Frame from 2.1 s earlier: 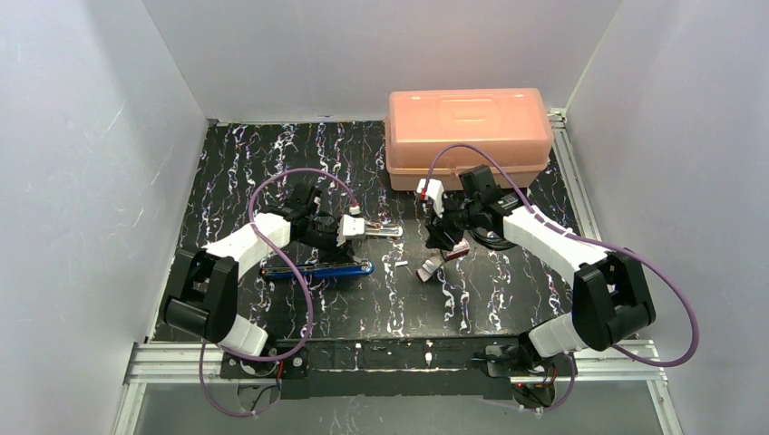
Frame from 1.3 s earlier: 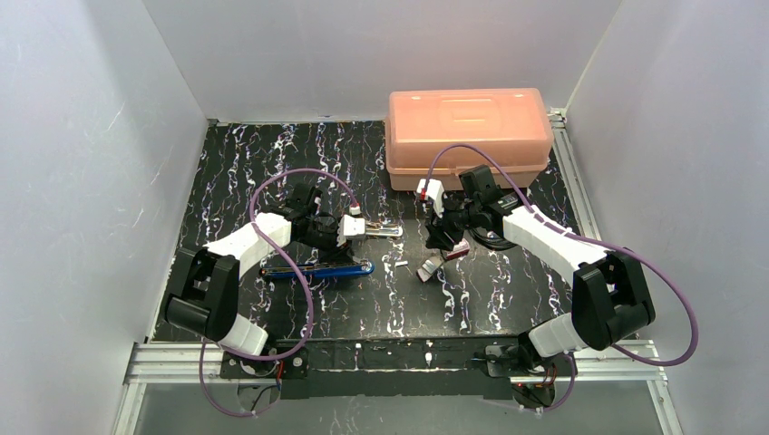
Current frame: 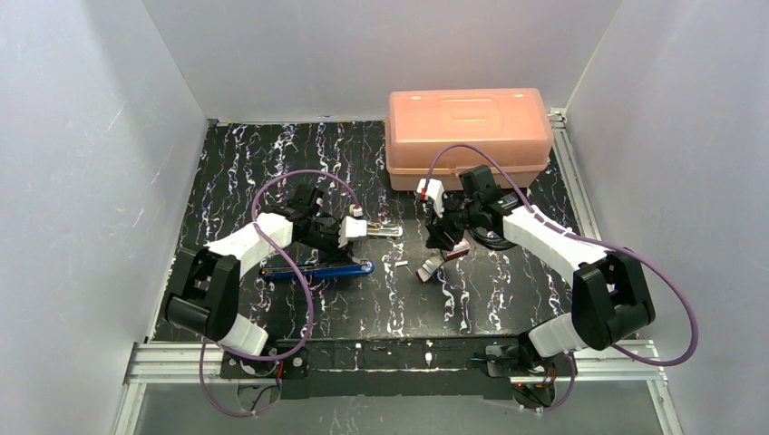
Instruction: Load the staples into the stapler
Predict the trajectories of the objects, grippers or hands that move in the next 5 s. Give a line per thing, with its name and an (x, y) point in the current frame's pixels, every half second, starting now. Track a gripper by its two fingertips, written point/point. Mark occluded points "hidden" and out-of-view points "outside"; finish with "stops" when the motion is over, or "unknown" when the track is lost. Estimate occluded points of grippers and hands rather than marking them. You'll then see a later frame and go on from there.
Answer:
silver staple strip: (401, 263) (401, 263) (401, 263) (401, 263) (401, 263) (401, 263) (401, 263) (401, 263) (401, 263) (400, 264) (383, 259)
left gripper: (353, 262)/(358, 257) (352, 262)/(357, 257) (351, 263)/(356, 257) (351, 263)/(356, 257) (349, 263)/(356, 256) (343, 260)/(352, 251) (334, 253)/(345, 246) (337, 251)/(349, 243) (338, 249)/(352, 241) (336, 251)/(349, 244) (342, 254)/(353, 248)
right gripper: (427, 248)/(451, 251) (427, 248)/(451, 251) (427, 248)/(451, 251) (427, 248)/(451, 251) (427, 248)/(451, 251) (427, 248)/(451, 251) (422, 251)/(445, 254) (407, 255)/(422, 262) (398, 260)/(405, 268) (399, 261)/(403, 267) (384, 257)/(387, 261)

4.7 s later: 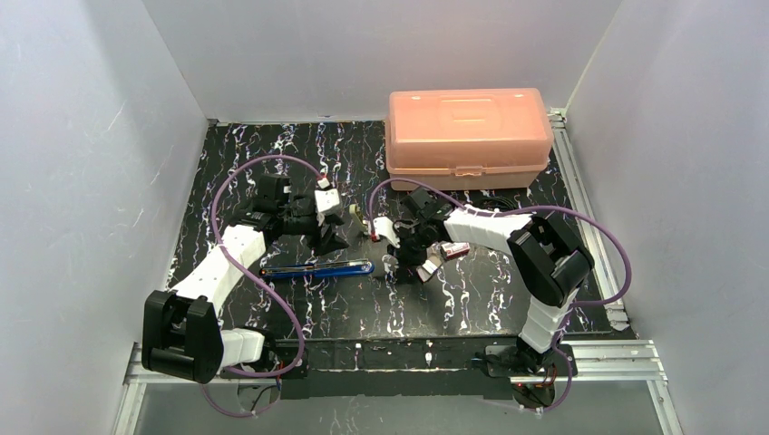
silver staple strip: (399, 264) (375, 253) (367, 244) (367, 243) (367, 243) (367, 243) (367, 243) (373, 241) (388, 237) (402, 221) (404, 215)
left gripper: (335, 252)/(348, 245) (347, 251)/(357, 246) (355, 249)/(363, 242) (359, 251)/(364, 243) (360, 249)/(365, 242) (362, 246)/(365, 240) (364, 244)/(365, 240) (367, 243)/(369, 239) (384, 239)/(387, 236) (396, 227)/(398, 222) (398, 221)/(400, 216)
right gripper: (400, 262)/(402, 267) (377, 251)/(379, 256) (369, 243)/(371, 247) (369, 242)/(371, 245) (369, 242)/(371, 246) (369, 242)/(371, 246) (371, 238)/(374, 244) (390, 218)/(395, 225) (412, 214)/(422, 220) (411, 220)/(419, 227) (407, 218)/(412, 226)

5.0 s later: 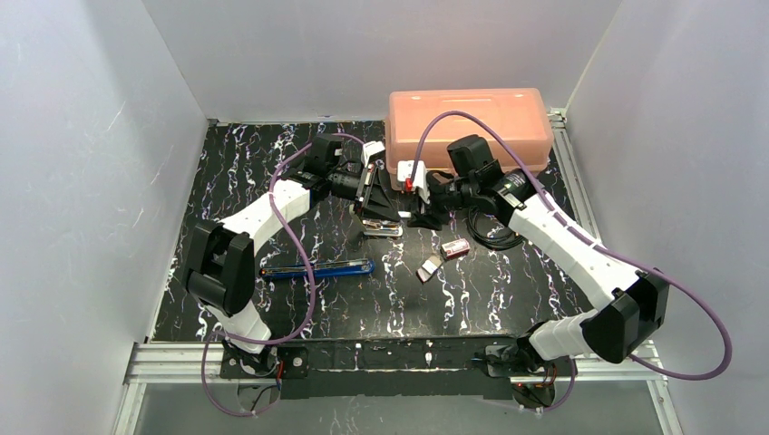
silver staple strip: (404, 215) (404, 215) (404, 215) (403, 216) (402, 218) (401, 219) (393, 221) (391, 221) (390, 220) stops
left gripper: (398, 221)/(400, 216) (398, 221)/(400, 216) (398, 222)/(400, 216) (392, 219)/(394, 212) (379, 212)/(382, 205) (366, 205)/(369, 198) (340, 194)/(342, 189) (328, 199)/(336, 191) (317, 205)/(330, 193) stops
right gripper: (407, 217)/(412, 226) (406, 218)/(410, 224) (406, 219)/(408, 223) (406, 219)/(408, 223) (405, 219)/(407, 224) (404, 220)/(405, 224) (396, 221)/(399, 225) (394, 220)/(397, 224) stops

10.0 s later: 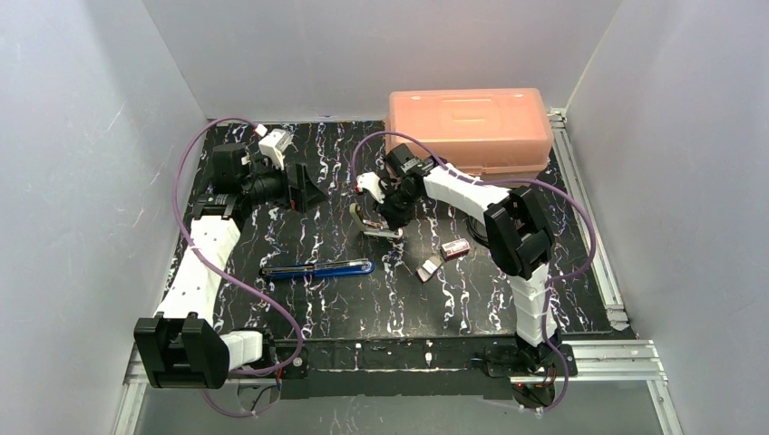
left gripper: (312, 208)/(328, 196) (312, 208)/(328, 196) (312, 208)/(328, 196) (311, 209)/(328, 197) (307, 224)/(327, 212) (310, 226)/(334, 219) (331, 224)/(351, 221) (334, 224)/(353, 222) (336, 229)/(354, 225) stops
right gripper: (389, 227)/(393, 230) (389, 228)/(393, 231) (389, 228)/(394, 231) (388, 228)/(396, 233) (393, 234)/(403, 242) (413, 230)/(433, 234) (423, 237)/(444, 240) (410, 250)/(425, 257) (399, 243)/(416, 255) stops

